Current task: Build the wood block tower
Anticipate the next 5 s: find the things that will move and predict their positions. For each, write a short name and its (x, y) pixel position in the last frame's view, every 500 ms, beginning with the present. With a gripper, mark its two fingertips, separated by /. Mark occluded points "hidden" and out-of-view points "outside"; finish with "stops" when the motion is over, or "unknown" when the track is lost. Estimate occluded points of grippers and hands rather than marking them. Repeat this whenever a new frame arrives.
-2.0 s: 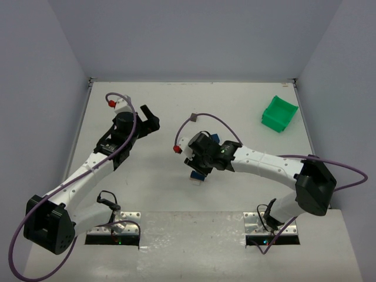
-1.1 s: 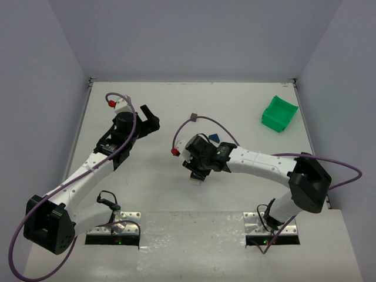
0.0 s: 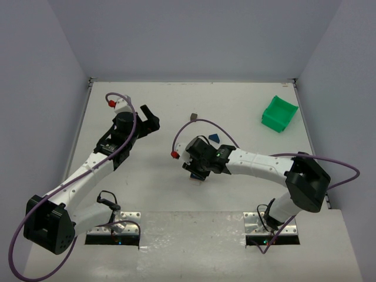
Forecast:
robot's right gripper: (197, 175)/(199, 170) (198, 176)/(200, 171) (198, 177)/(201, 172) (197, 179)/(201, 169) (194, 179)/(204, 161) (211, 173)/(229, 164) (213, 175)/(232, 169) (207, 176)/(225, 171) stops

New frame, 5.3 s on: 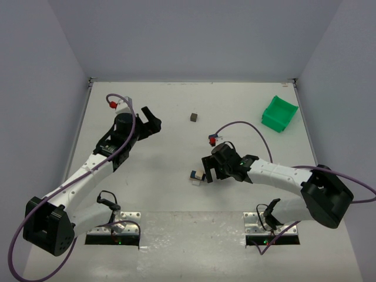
robot's left gripper: (141, 126)/(159, 121) (141, 126)/(159, 121) (144, 145)/(160, 137) (161, 177)/(162, 177) (176, 176)/(176, 176) (181, 175)/(181, 175) (186, 176)/(186, 176) (188, 175)/(188, 175) stops
robot's right gripper: (207, 176)/(225, 171) (206, 175)/(224, 170) (212, 171)/(231, 168) (214, 173)/(232, 171) (216, 175)/(220, 175) (213, 176)/(214, 176) (209, 176)/(210, 176) (207, 176)/(208, 176) stops

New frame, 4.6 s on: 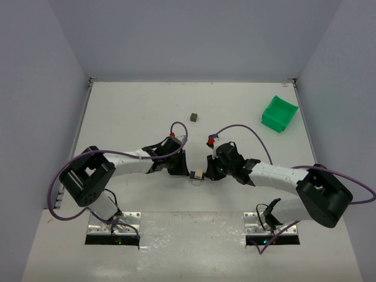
robot's left gripper: (189, 175)/(189, 175) (189, 175)/(189, 175) (190, 174)/(190, 174) (188, 173)/(188, 173) (184, 177)/(184, 177) (185, 178)/(185, 178) (184, 177)/(184, 177) (182, 188)/(182, 188) (188, 183)/(188, 183) (189, 183)/(189, 183) (189, 180)/(189, 180)
robot's right gripper: (205, 175)/(206, 175) (205, 176)/(206, 175) (205, 176)/(207, 175) (208, 174)/(209, 174) (210, 176)/(211, 176) (210, 176)/(211, 176) (209, 175)/(210, 175) (205, 169)/(206, 169) (207, 168)/(209, 167) stops

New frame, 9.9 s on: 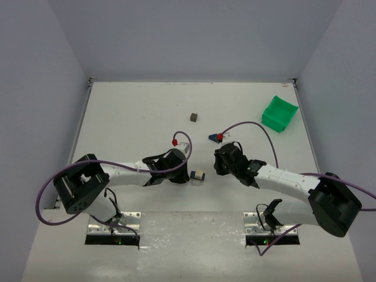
robot's left gripper: (189, 179)/(189, 179) (188, 179)/(188, 179) (188, 182)/(188, 182) (188, 183)/(188, 183) (189, 182)/(189, 182) (189, 182)/(189, 182) (191, 180)/(191, 180) (187, 179)/(187, 179) (174, 149)/(188, 147) (164, 114)/(184, 113) (186, 105)/(203, 110)
robot's right gripper: (215, 166)/(217, 166) (215, 166)/(217, 165) (215, 165)/(217, 165) (216, 166)/(218, 165) (216, 166)/(218, 165) (217, 166)/(219, 165) (217, 166)/(219, 165) (218, 166)/(220, 165) (215, 151)/(224, 150) (215, 140)/(235, 138) (225, 145)/(245, 146)

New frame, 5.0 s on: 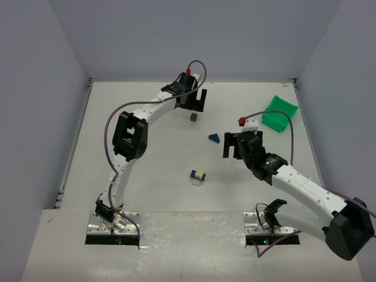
robot's left gripper: (186, 105)/(203, 110) (190, 114)/(197, 116) (192, 117)/(196, 118) (197, 130)/(201, 131) (196, 164)/(201, 166) (196, 167)/(201, 170) (199, 168)/(203, 170) stops
robot's right gripper: (225, 145)/(245, 146) (227, 146)/(247, 147) (226, 147)/(246, 148) (228, 151)/(248, 152) (228, 150)/(249, 151) (229, 152)/(250, 154) (229, 153)/(250, 154) (229, 153)/(250, 155) stops

